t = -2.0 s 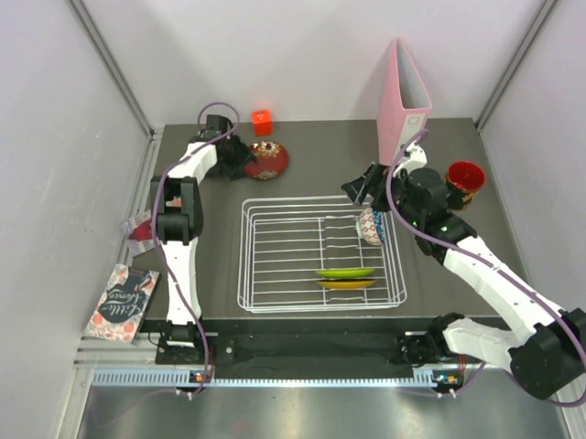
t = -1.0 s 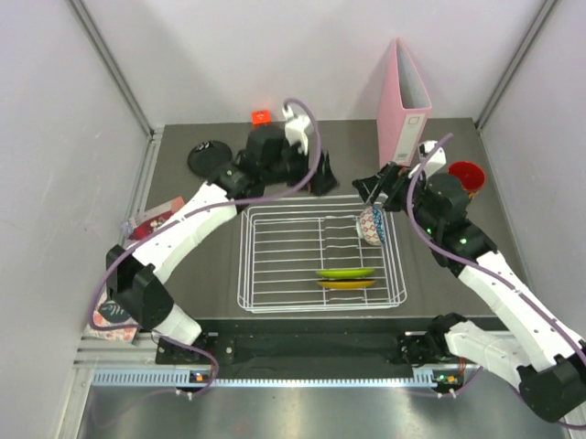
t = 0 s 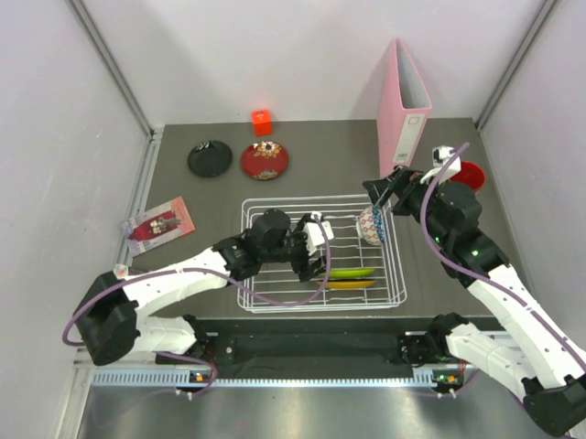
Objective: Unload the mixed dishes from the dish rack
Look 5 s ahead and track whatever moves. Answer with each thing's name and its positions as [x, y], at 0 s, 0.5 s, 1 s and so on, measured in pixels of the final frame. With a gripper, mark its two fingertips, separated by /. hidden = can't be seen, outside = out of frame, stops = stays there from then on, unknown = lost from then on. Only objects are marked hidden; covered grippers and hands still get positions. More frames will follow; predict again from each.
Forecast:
lime green plate: [346, 273] [346, 273] [346, 273] [347, 272] [348, 272] [351, 270] [352, 241] [331, 202] [312, 193] [322, 196] [336, 179]
robot's left gripper: [321, 243]/[329, 269] [330, 244]/[336, 269] [331, 248]/[335, 272] [334, 259]/[336, 280] [338, 276]/[339, 280] [342, 277]/[342, 279] [342, 250]/[342, 252] [326, 220]/[327, 223] [306, 210]/[306, 212] [319, 212]/[319, 214] [314, 196]/[321, 217]
robot's right gripper: [366, 181]/[392, 184] [365, 183]/[391, 185] [364, 185]/[389, 188] [363, 186]/[388, 189] [362, 189]/[387, 192] [362, 189]/[387, 191] [368, 179]/[394, 182] [377, 172]/[404, 179] [345, 189]/[369, 195] [339, 193]/[350, 195] [347, 190]/[348, 190]

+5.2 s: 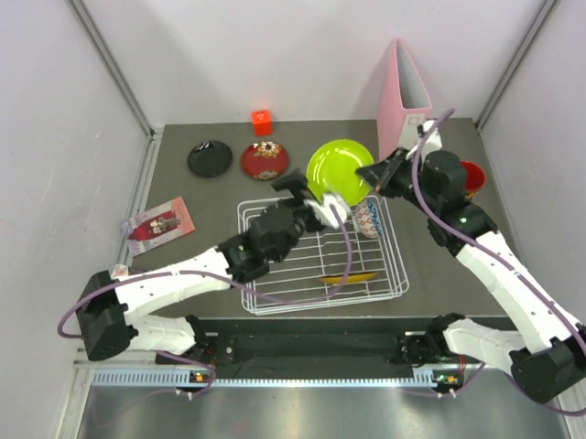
lime green plate: [341, 172] [353, 164] [341, 169] [330, 170] [328, 161] [330, 137] [325, 151] [322, 158] stops
robot's left gripper: [298, 170]/[321, 197] [249, 142]/[274, 134] [306, 182]/[312, 167] [316, 181]/[318, 178] [319, 170]/[320, 169] [324, 144]/[325, 143] [315, 164]/[316, 163] [310, 168]/[320, 159] [303, 175]/[314, 165] [304, 146]/[316, 136] [324, 185]/[350, 202]
robot's right gripper: [360, 171]/[360, 171] [375, 163]/[375, 163] [359, 165]/[360, 165] [341, 166]/[341, 166] [340, 168]/[362, 175] [364, 167]/[390, 173] [366, 173]/[393, 178] [365, 175]/[392, 180] [364, 175]/[390, 180] [366, 176]/[392, 181] [381, 177]/[407, 184]

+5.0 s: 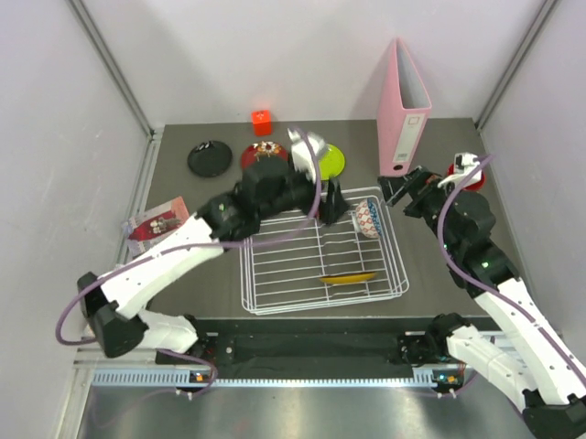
yellow patterned plate: [348, 278] [348, 278] [348, 278] [349, 275] [348, 278] [345, 232] [322, 200] [329, 204] [334, 208] [340, 201] [351, 188]
blue and red patterned bowl: [367, 219] [367, 219] [367, 219] [367, 219] [364, 218] [359, 210] stops
robot's left gripper: [324, 185]/[350, 202] [312, 247]/[324, 275] [327, 260]/[334, 286] [339, 273]/[341, 280] [338, 286]/[338, 286] [339, 256]/[339, 256] [320, 223]/[320, 223] [325, 227]/[325, 227] [329, 231]/[329, 231] [324, 203]/[330, 226] [275, 177]/[305, 198]
robot's right gripper: [381, 177]/[407, 184] [376, 176]/[402, 184] [374, 182]/[400, 190] [371, 185]/[396, 193] [370, 185]/[396, 192] [373, 180]/[399, 188] [366, 175]/[391, 185] [345, 190]/[366, 196] [350, 198]/[350, 198] [358, 188]/[358, 188] [372, 177]/[372, 177]

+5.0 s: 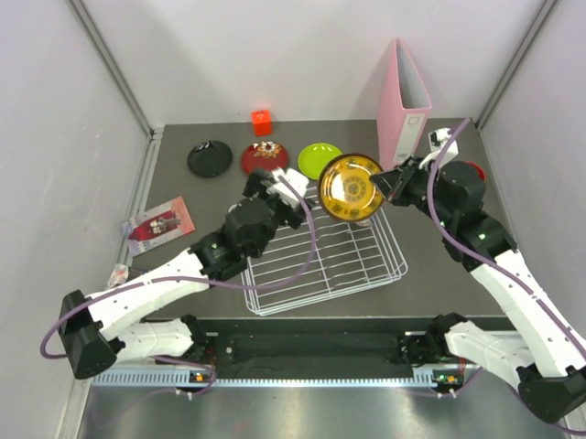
yellow patterned plate: [352, 187] [349, 186] [338, 186] [331, 189] [281, 170] [233, 168] [218, 190] [217, 195] [215, 199] stops
robot's left gripper: [270, 176]/[302, 195] [286, 184]/[305, 175] [313, 192]/[318, 185] [319, 196]/[320, 196] [291, 181]/[291, 181] [202, 178]/[202, 177] [210, 199]/[211, 198] [205, 199]/[207, 195] [199, 223]/[205, 216] [187, 191]/[196, 181] [265, 186]/[295, 176]
robot's right gripper: [373, 176]/[373, 176] [370, 176]/[371, 176] [357, 176]/[357, 176] [349, 178]/[349, 178] [343, 181]/[366, 185] [351, 187]/[375, 191] [351, 193]/[374, 195] [351, 195]/[374, 197] [350, 196]/[373, 198] [350, 195]/[373, 197] [364, 193]/[390, 196]

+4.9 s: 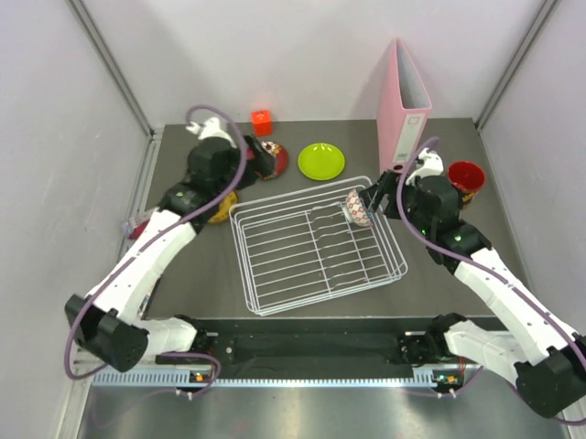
blue and red patterned bowl: [358, 209] [358, 209] [358, 210] [360, 216] [366, 221] [370, 220] [368, 228] [364, 225] [367, 225] [368, 222] [369, 213]
robot's left gripper: [246, 173]/[274, 160] [292, 214]/[325, 212] [288, 217]/[319, 214] [287, 220]/[319, 218] [287, 220]/[318, 219] [291, 222]/[322, 221] [294, 233]/[314, 233] [293, 249]/[293, 249] [298, 248]/[298, 248] [302, 246]/[302, 246] [297, 246]/[303, 245]
robot's right gripper: [362, 192]/[387, 196] [360, 206]/[374, 205] [350, 209]/[362, 209] [352, 205]/[352, 205] [360, 211]/[360, 211] [363, 209]/[363, 209] [362, 218]/[362, 218] [359, 216]/[359, 216] [362, 216]/[362, 216] [367, 210]/[367, 210] [366, 207]/[366, 207]

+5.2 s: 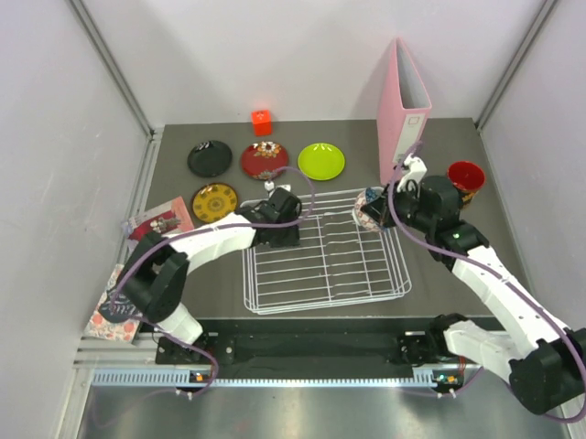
blue and red patterned bowl: [369, 209] [355, 209] [347, 220] [335, 232] [328, 236] [327, 238] [316, 214] [290, 170] [290, 163] [292, 178] [292, 181]
robot's left gripper: [289, 244]/[299, 243] [264, 204]/[296, 202] [278, 170]/[306, 174] [313, 209]/[332, 224] [315, 223]/[323, 230] [321, 230]/[321, 230] [308, 213]/[308, 213] [275, 166]/[276, 166] [273, 165]/[274, 165] [275, 182]/[276, 182] [271, 191]/[281, 189]
robot's right gripper: [363, 207]/[363, 207] [341, 213]/[341, 213] [331, 241]/[331, 241] [324, 256]/[324, 256] [319, 261]/[319, 261] [318, 266]/[319, 261] [318, 244]/[345, 210] [349, 218]/[387, 207] [362, 214]/[400, 208] [357, 216]/[396, 209] [356, 216]/[394, 209]

